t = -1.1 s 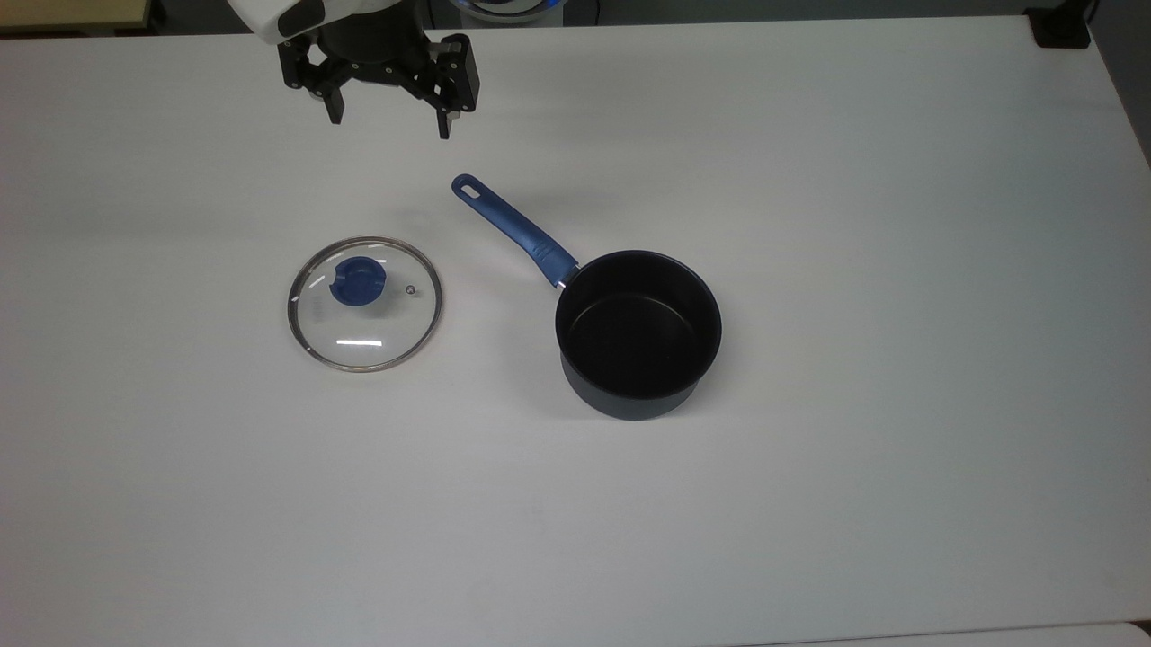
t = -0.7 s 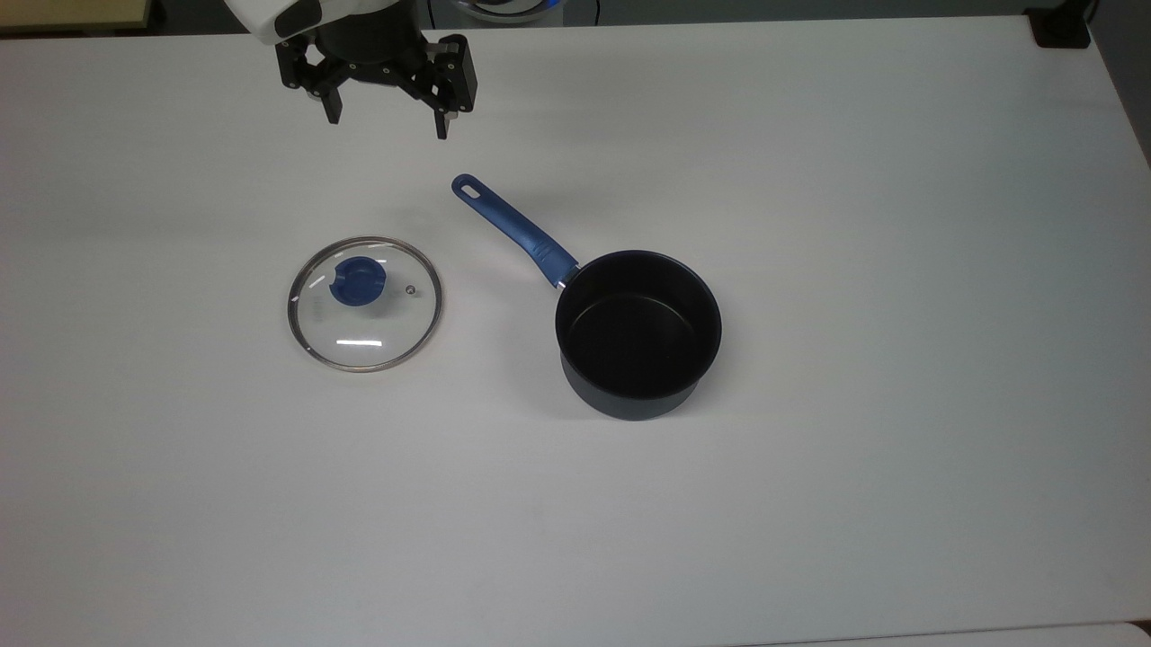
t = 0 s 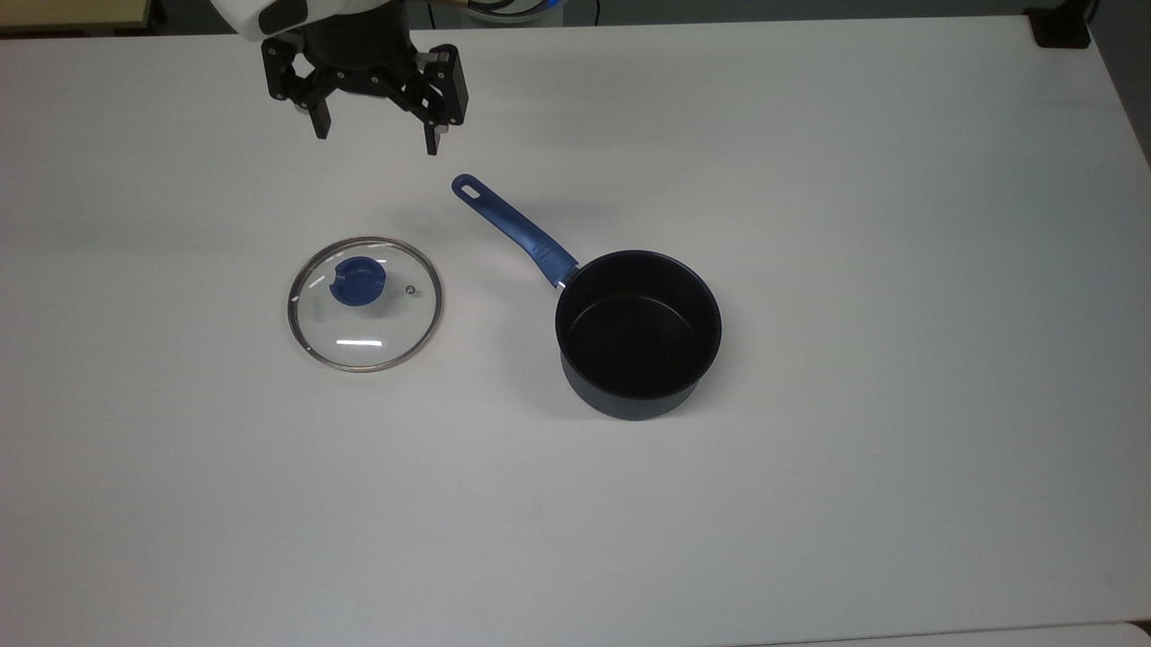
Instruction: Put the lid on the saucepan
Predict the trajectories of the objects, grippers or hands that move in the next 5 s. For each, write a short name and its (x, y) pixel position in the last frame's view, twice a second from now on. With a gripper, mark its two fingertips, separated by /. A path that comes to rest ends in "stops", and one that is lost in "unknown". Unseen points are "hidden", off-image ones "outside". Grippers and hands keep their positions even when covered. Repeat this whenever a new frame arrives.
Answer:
glass lid with blue knob: (365, 302) (365, 302) (365, 302) (365, 302) (360, 308) (362, 305) (465, 294) (616, 288) (653, 292) (654, 315) (650, 323)
robot gripper: (322, 137)/(432, 153) (315, 198)/(419, 208) (303, 268)/(399, 265) (314, 284)/(394, 280) (322, 290)/(385, 287) (326, 282)/(388, 281) (429, 266)/(494, 264) (583, 260)/(649, 253) (625, 267)/(689, 259) (627, 290)/(690, 283) (623, 298)/(684, 291)

